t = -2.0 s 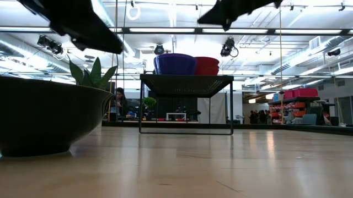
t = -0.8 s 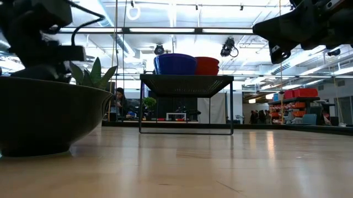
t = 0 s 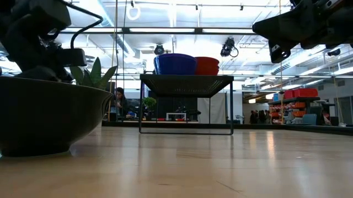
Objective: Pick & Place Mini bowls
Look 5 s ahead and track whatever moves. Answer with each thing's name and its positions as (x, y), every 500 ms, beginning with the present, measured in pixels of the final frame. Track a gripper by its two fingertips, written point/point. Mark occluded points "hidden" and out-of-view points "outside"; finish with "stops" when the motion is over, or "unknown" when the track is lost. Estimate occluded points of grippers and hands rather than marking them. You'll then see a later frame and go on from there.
purple bowl: hidden (125, 42) (161, 38) (170, 50) (171, 53) (172, 62) stops
robot's left gripper: (75, 115)/(74, 116) (115, 51)/(114, 50) (169, 14)/(169, 14) (175, 46)/(175, 45) (175, 45)/(176, 45) (175, 46)/(176, 44) (147, 36)/(147, 35) outside (23, 28)/outside outside outside

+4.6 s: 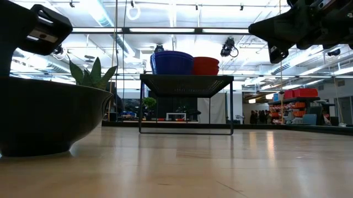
small black bowl: (43, 114) (45, 114) (47, 114) (50, 113) (118, 34) (156, 22) (166, 47) (170, 58) hidden hidden hidden
robot's left gripper: outside outside outside outside outside (162, 6)/(162, 6) (175, 41)/(175, 40) (176, 55)/(176, 55) (179, 58)/(180, 58) (179, 60)/(179, 60) (174, 62)/(174, 62)

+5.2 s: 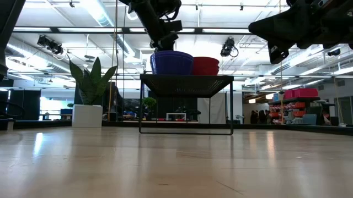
robot's left gripper: (174, 63)/(174, 63) (175, 63)/(175, 63) (175, 63)/(176, 63) (174, 55)/(176, 54) (178, 61)/(178, 61) (180, 61)/(180, 61) (191, 55)/(191, 55) (189, 66)/(189, 66) (189, 68)/(189, 68) (176, 52)/(176, 52) (149, 38)/(149, 38)

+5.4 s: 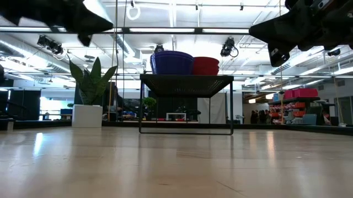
robot's left gripper: (115, 27)/(115, 27) (91, 28)/(91, 27) (91, 44)/(91, 43) (88, 48)/(87, 48) stops
robot's right gripper: (251, 31)/(250, 31) (250, 27)/(250, 28) (250, 28)/(250, 29) (250, 29)/(250, 30) (261, 36)/(261, 37) (261, 52)/(261, 52) (271, 53)/(271, 53) (278, 40)/(278, 40) (286, 31)/(286, 31) (291, 43)/(291, 43) (301, 52)/(301, 52)

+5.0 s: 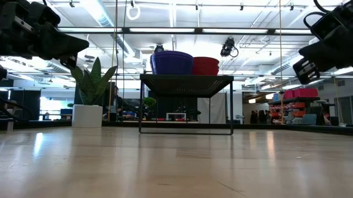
robot's right gripper: (301, 52)/(301, 52) (302, 51)/(300, 53) (302, 51)/(300, 53) (293, 35)/(291, 37) (286, 35)/(285, 37) (286, 36)/(285, 38) (286, 44)/(284, 45) stops

